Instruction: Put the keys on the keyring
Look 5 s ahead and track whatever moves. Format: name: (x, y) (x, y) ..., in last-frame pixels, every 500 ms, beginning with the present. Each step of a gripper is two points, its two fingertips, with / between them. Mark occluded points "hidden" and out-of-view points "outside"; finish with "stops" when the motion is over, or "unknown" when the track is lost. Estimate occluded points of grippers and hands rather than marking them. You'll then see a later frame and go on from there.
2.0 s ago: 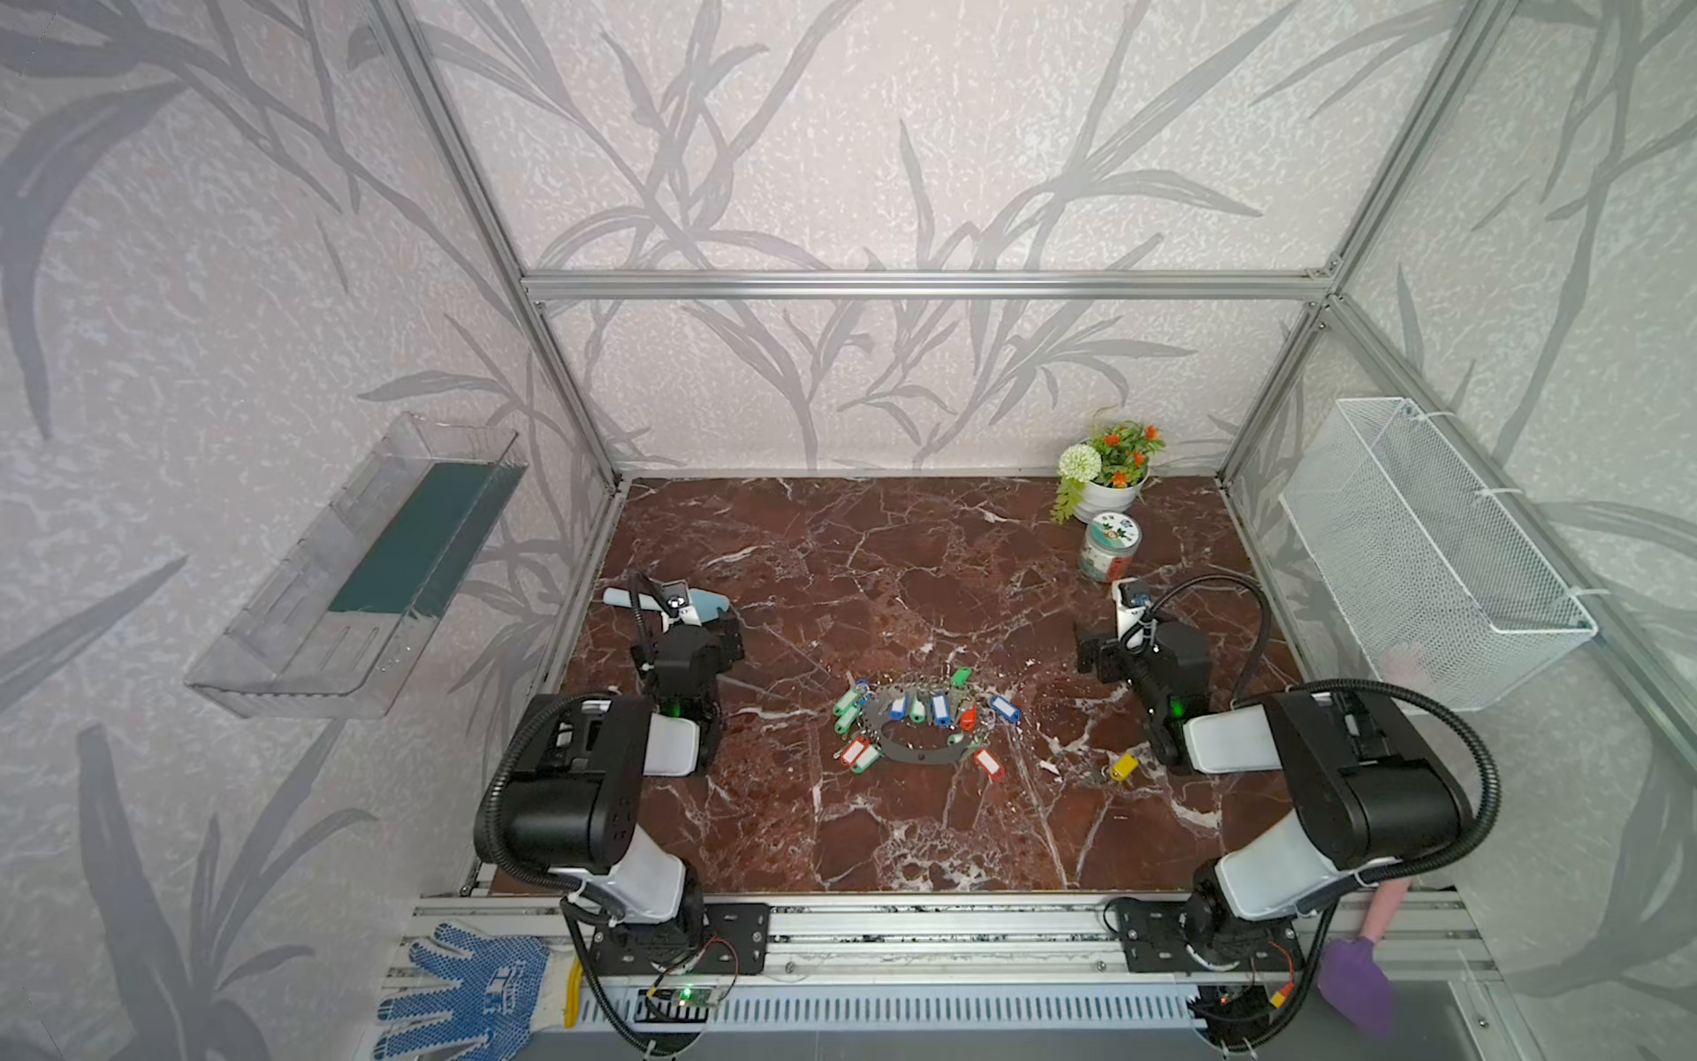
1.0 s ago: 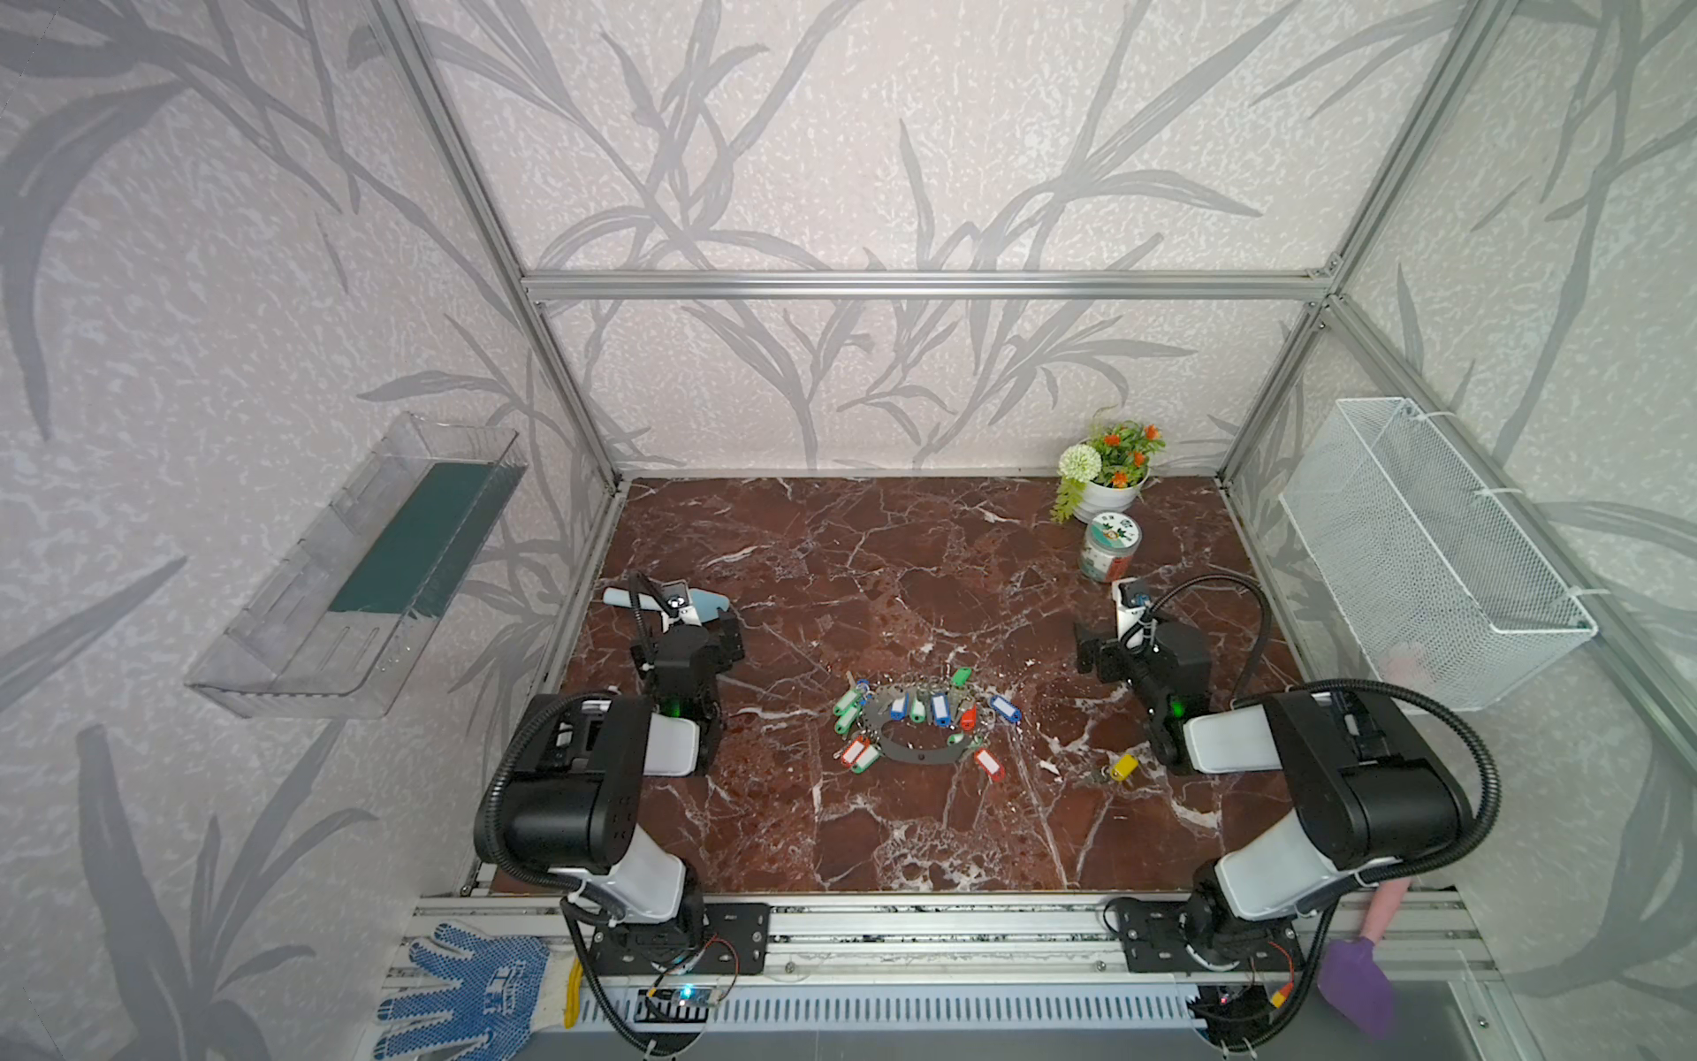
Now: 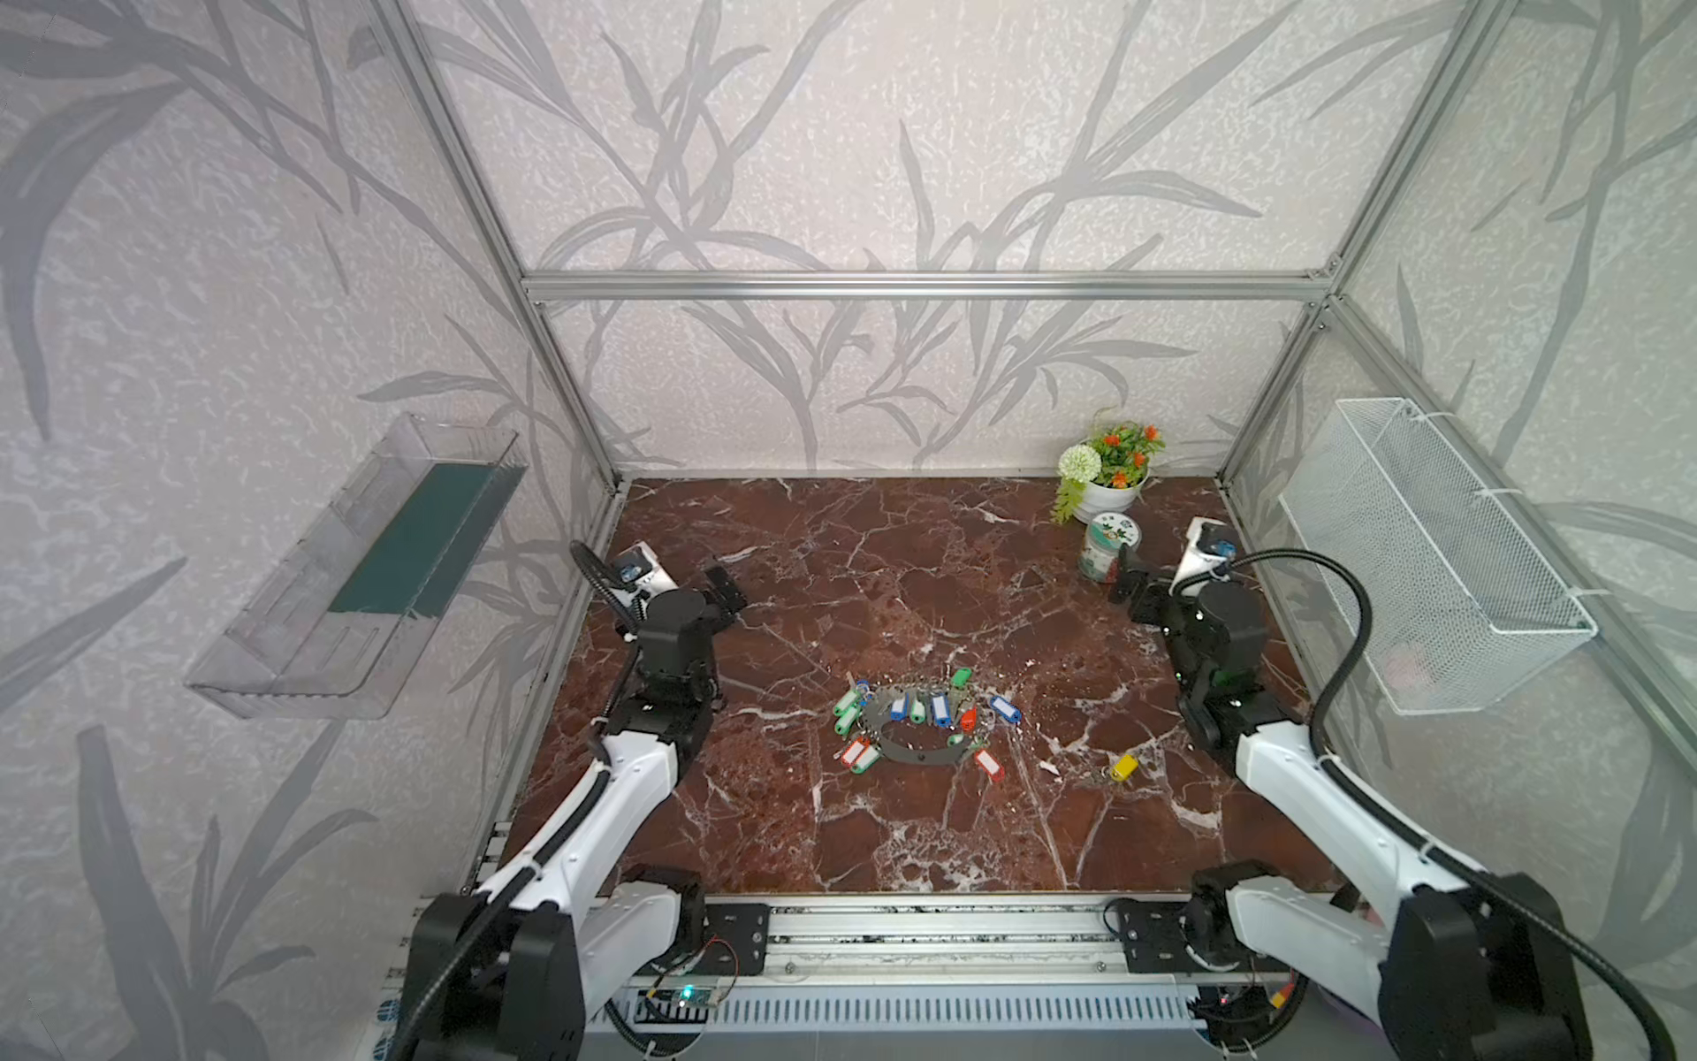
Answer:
large metal keyring with tagged keys: (920, 724) (920, 724) (920, 724) (920, 724) (920, 724) (920, 722) (920, 718) (920, 714) (918, 688) (924, 665) (919, 656)
left gripper: (719, 568)/(745, 602) (771, 647)/(787, 623) (798, 672)/(812, 642) (805, 672)/(817, 647) (805, 670)/(815, 646) (801, 668)/(812, 644) (796, 667)/(807, 643) (791, 666)/(802, 642) (775, 657)/(790, 621) (772, 634)/(788, 592) (846, 637)/(864, 599)
right gripper: (1111, 594)/(1130, 562) (975, 621)/(991, 640) (907, 652)/(929, 676) (888, 672)/(910, 688) (887, 681)/(902, 690) (889, 681)/(899, 687) (890, 673)/(899, 680) (891, 665)/(899, 673) (899, 644)/(905, 652) (916, 620)/(920, 628) (918, 609)/(921, 615)

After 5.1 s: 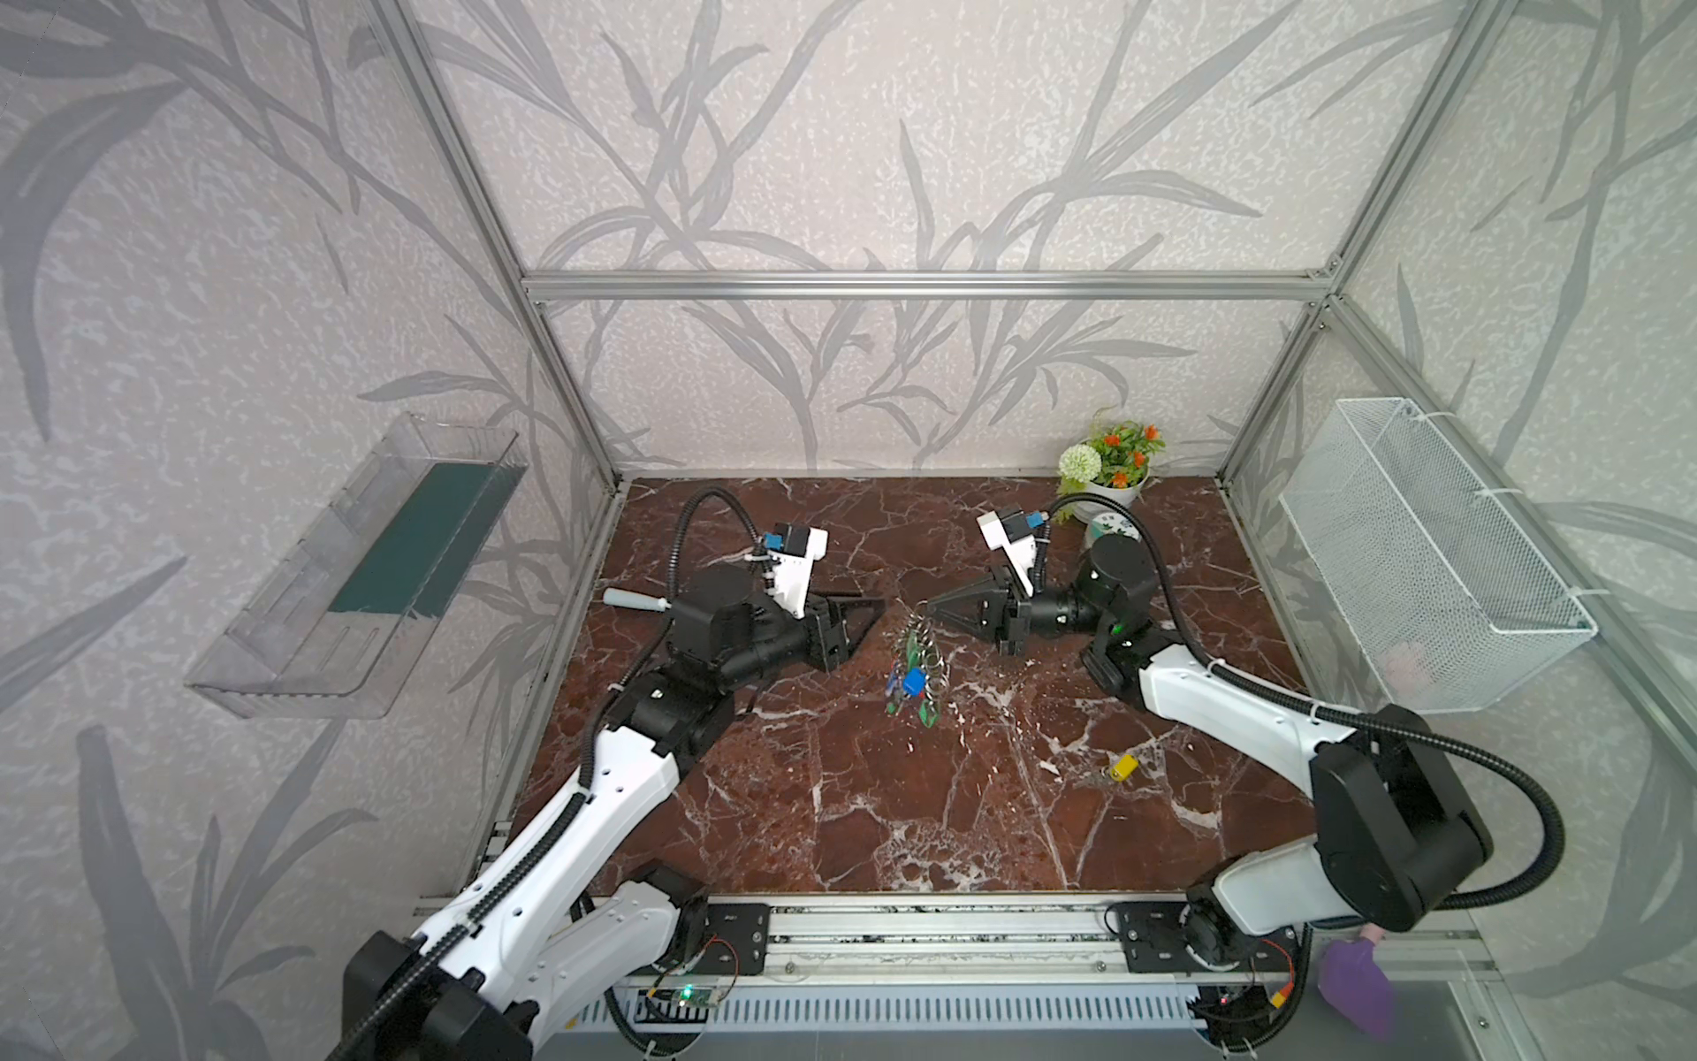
large metal keyring with tagged keys: (917, 655) (920, 658) (923, 660) (926, 660) (935, 664) (935, 677) (943, 680) (952, 673) (951, 672) (945, 678) (942, 685)
left gripper: (864, 639)/(883, 602) (892, 638)/(904, 611) (914, 635)/(921, 619) (919, 631)/(922, 621) (919, 630)/(921, 623) (926, 635)/(926, 629) (942, 638)/(942, 630) (946, 632)/(943, 627) (943, 635)/(941, 630) (939, 643)/(937, 638) (939, 651)/(938, 643)
right gripper: (917, 607)/(920, 613) (920, 609)/(923, 616) (923, 610)/(925, 618) (923, 609)/(926, 619) (929, 602)/(933, 617) (944, 589)/(949, 610) (954, 604)/(957, 619) (949, 613)/(954, 623) (946, 617)/(949, 625) (944, 627)/(947, 635) (942, 635)/(945, 643)

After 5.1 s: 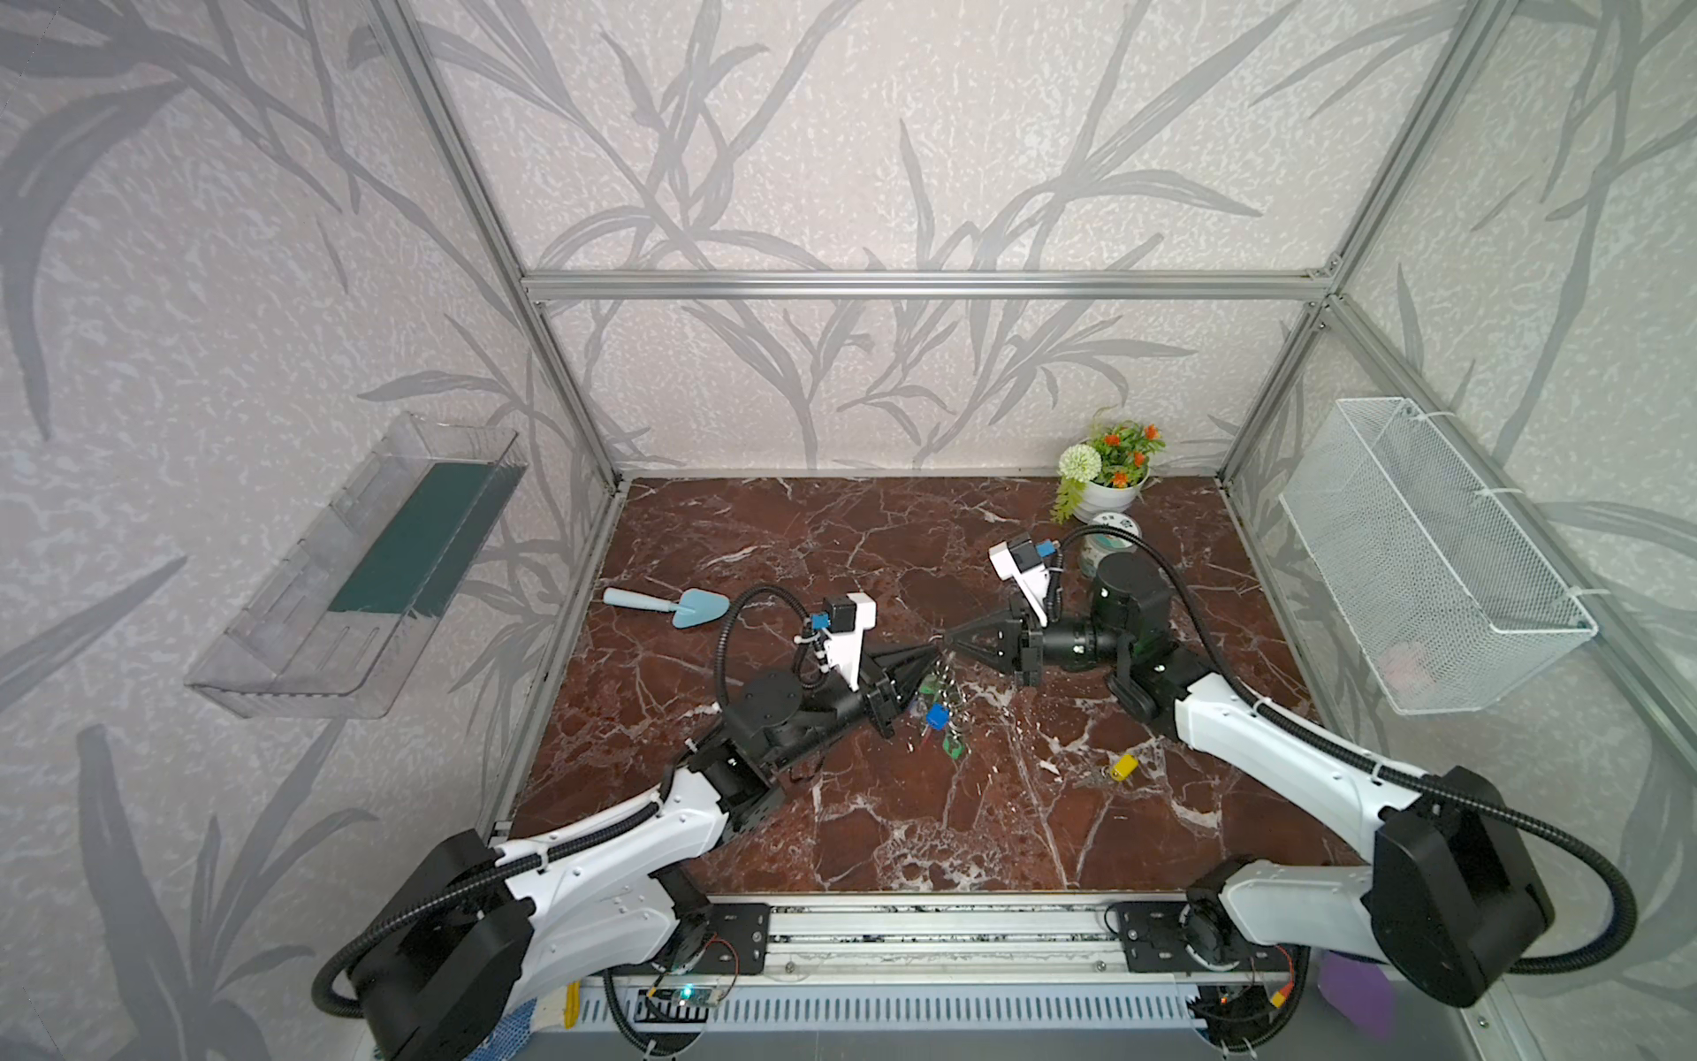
large metal keyring with tagged keys: (941, 687) (939, 690) (935, 694) (944, 701) (961, 717) (961, 701) (954, 696) (947, 705) stops
left gripper: (939, 653)/(939, 645) (944, 653)/(941, 647) (944, 656)/(944, 649) (948, 664)/(946, 656) (959, 687)/(955, 679) (959, 683)/(953, 675) (966, 699)/(960, 691) (981, 730)/(973, 722) (992, 748)/(984, 739) stops
right gripper: (941, 637)/(944, 645) (944, 637)/(947, 647) (941, 637)/(948, 649) (961, 625)/(969, 640) (996, 616)/(1003, 632) (1011, 617)/(1019, 633) (1020, 632)/(1029, 649) (1028, 652)/(1038, 670) (1028, 664)/(1038, 681) (1030, 671)/(1041, 686) (1041, 680)/(1051, 696)

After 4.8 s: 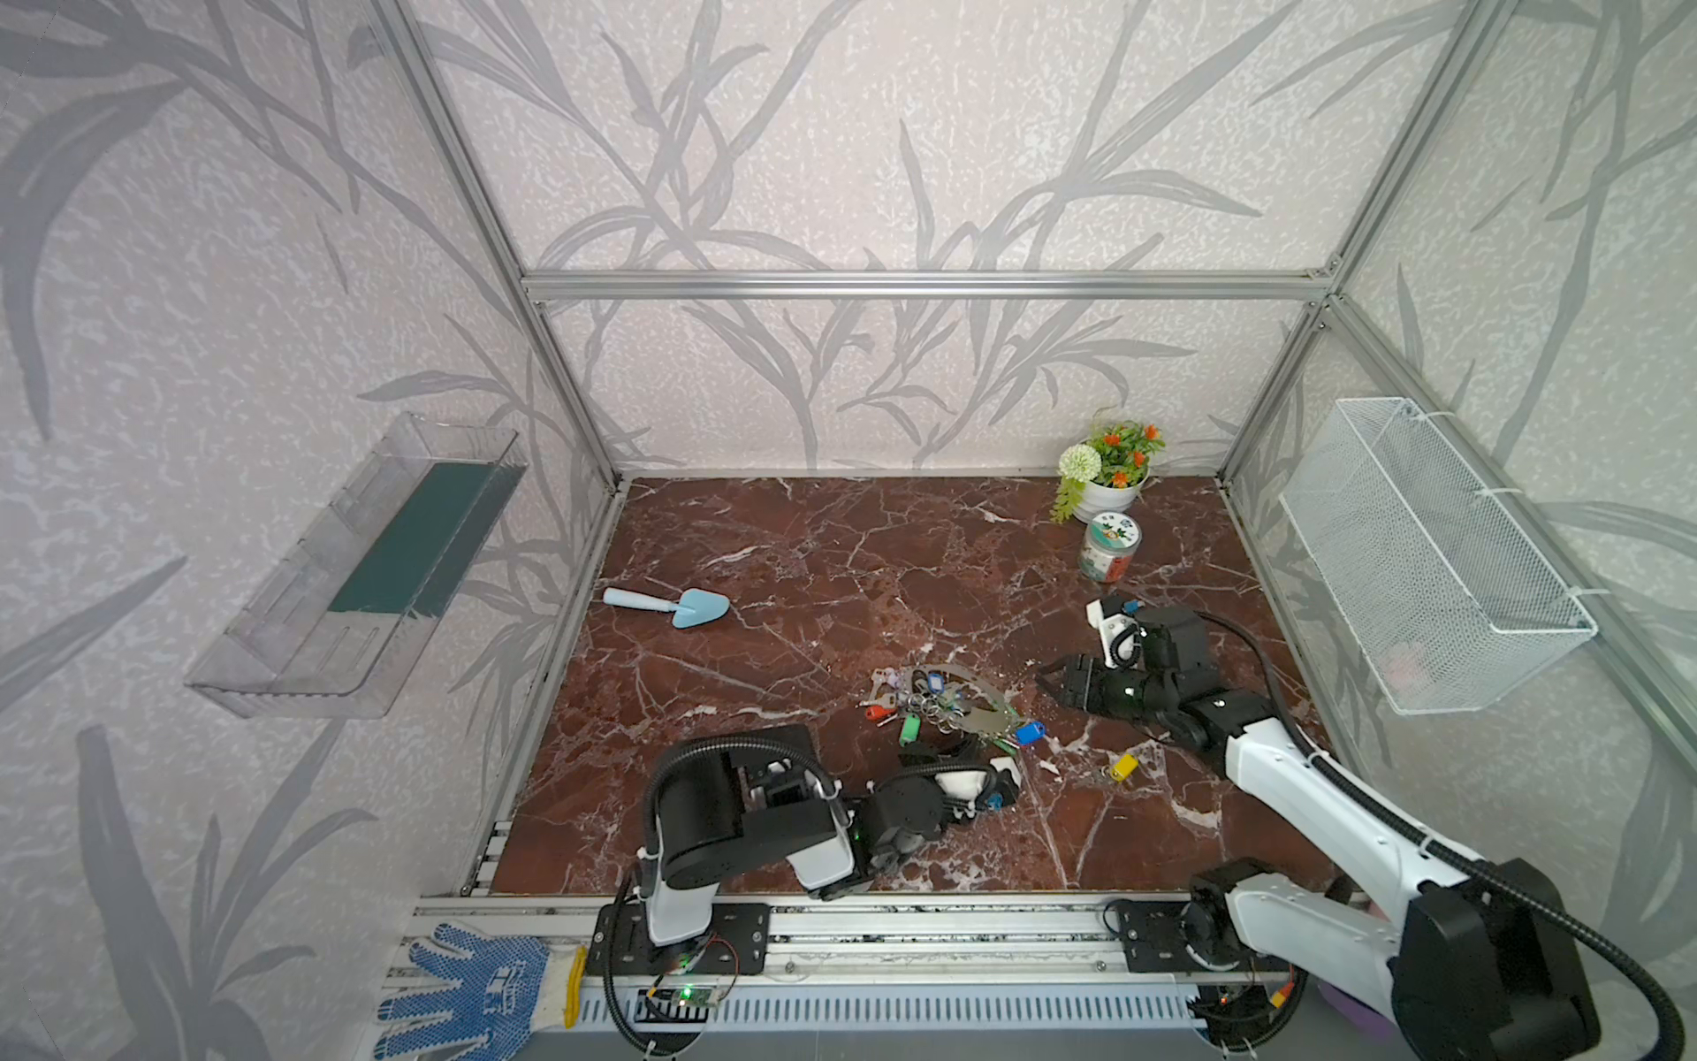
large metal keyring with tagged keys: (947, 711) (947, 711) (947, 711) (947, 710) (946, 707) (944, 703) (955, 730) (945, 724) (947, 696) (949, 668) (948, 667)
left gripper: (1000, 756)/(992, 745) (999, 755)/(991, 744) (997, 750)/(989, 740) (997, 747)/(989, 737) (997, 744)/(989, 734) (995, 738)/(987, 730) (971, 730)/(965, 722) (949, 701)/(944, 693) (948, 664)/(944, 656) (947, 626)/(944, 618) (953, 623)/(950, 617)
right gripper: (1037, 674)/(1047, 690) (1035, 689)/(1046, 705) (991, 697)/(1004, 715) (978, 706)/(991, 721) (979, 705)/(990, 718) (995, 689)/(1006, 702) (986, 649)/(997, 662) (974, 624)/(984, 638) (970, 613)/(977, 630) stops

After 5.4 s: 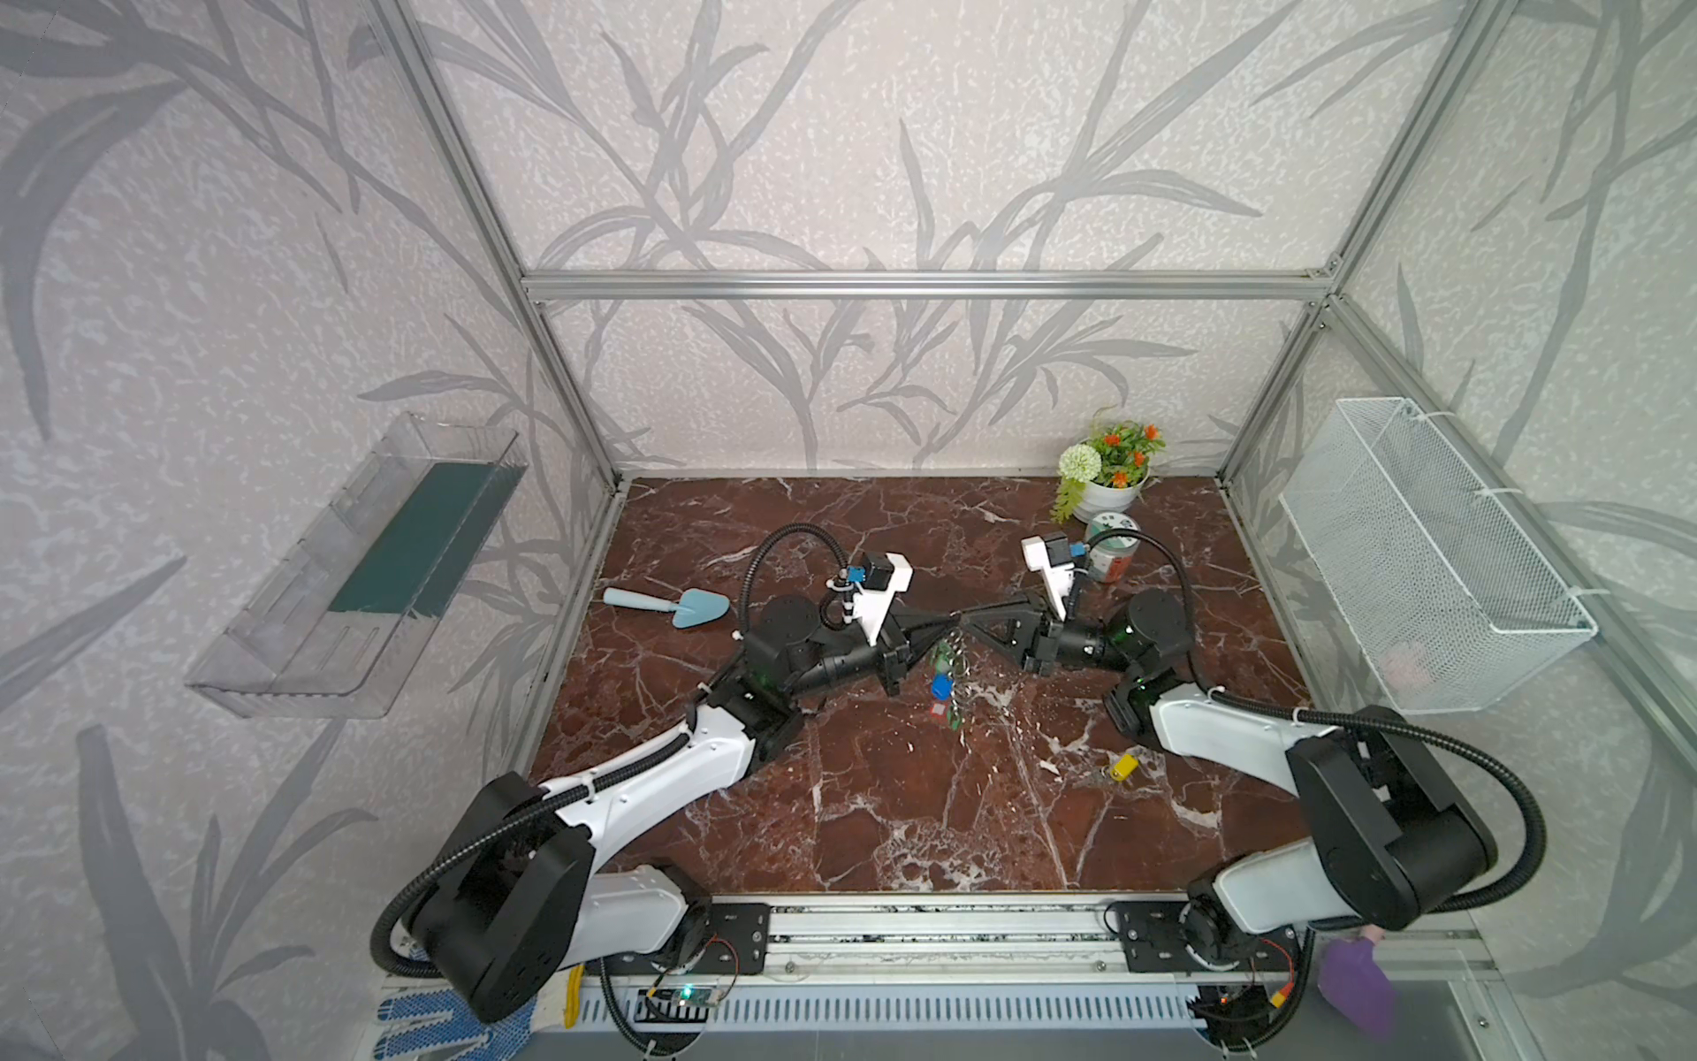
large metal keyring with tagged keys: (947, 666) (947, 663) (947, 663) (946, 663) (945, 662) (944, 661) (938, 670) (936, 676) (936, 676) (925, 673) (906, 672)
left gripper: (957, 621)/(955, 615) (957, 618)/(955, 613) (957, 618)/(955, 613) (956, 620)/(954, 613) (952, 629)/(952, 617) (947, 637)/(950, 620) (943, 636)/(947, 624) (943, 636)/(947, 630) (944, 637)/(947, 631) (929, 632)/(932, 626) (902, 632)/(906, 625)

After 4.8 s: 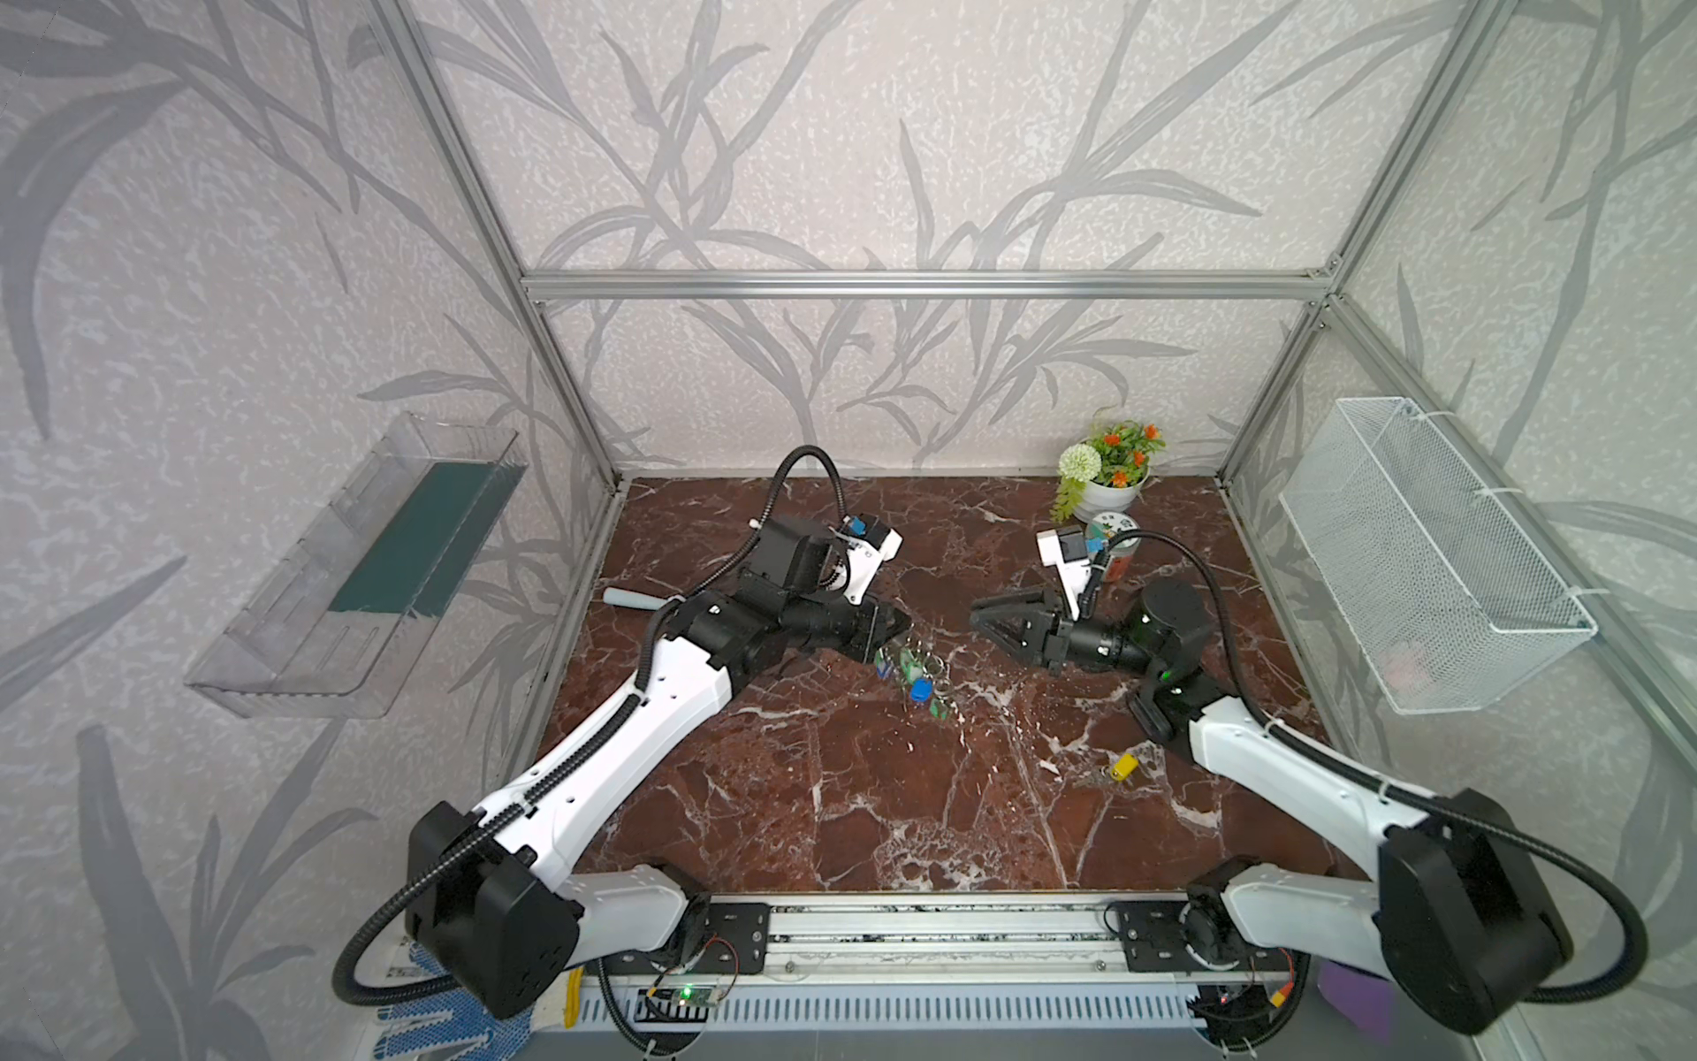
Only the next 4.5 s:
large metal keyring with tagged keys: (909, 668) (901, 677) (894, 690) stops
left gripper: (907, 626)/(909, 618) (894, 641)/(901, 636) (891, 656)/(902, 653) (903, 664)/(913, 659) (911, 666)/(921, 660) stops
right gripper: (971, 602)/(973, 623) (942, 645)/(940, 668) (917, 682)/(913, 706) (912, 687)/(908, 707) (915, 680)/(908, 694) stops

